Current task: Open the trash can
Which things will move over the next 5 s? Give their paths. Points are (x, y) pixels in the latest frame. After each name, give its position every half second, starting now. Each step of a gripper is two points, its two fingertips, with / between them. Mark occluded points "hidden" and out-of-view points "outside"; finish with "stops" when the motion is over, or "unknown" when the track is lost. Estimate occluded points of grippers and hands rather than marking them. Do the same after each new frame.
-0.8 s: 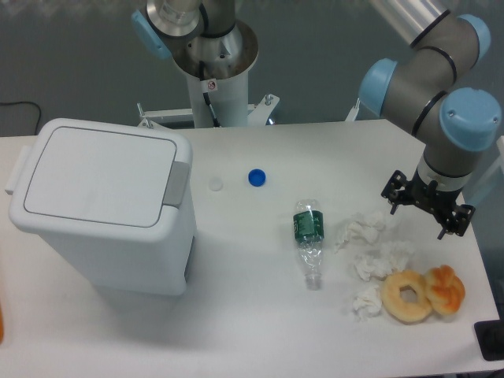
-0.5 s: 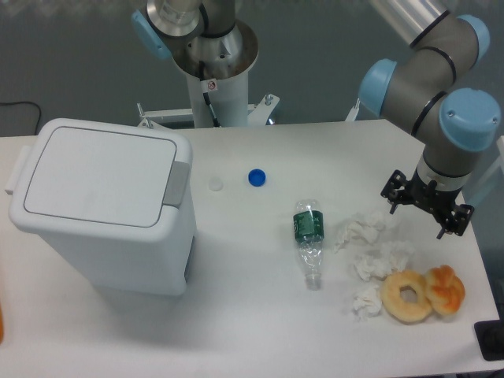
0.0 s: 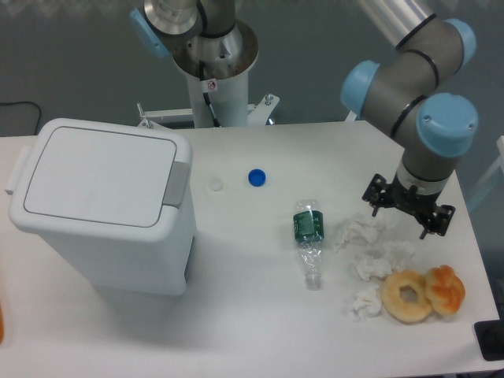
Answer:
white trash can lid: (100, 176) (100, 176) (100, 176) (100, 176) (100, 176) (100, 176) (100, 176) (100, 176) (85, 155) (51, 137) (34, 135)
gripper: (420, 235)/(378, 213) (393, 232)/(344, 223) (338, 229)/(305, 225) (282, 204)/(282, 204) (229, 206)/(229, 206) (202, 191)/(202, 191) (181, 187)/(181, 187) (182, 187)/(182, 187) (182, 190)/(182, 190) (184, 190)/(184, 190) (231, 192)/(199, 185)

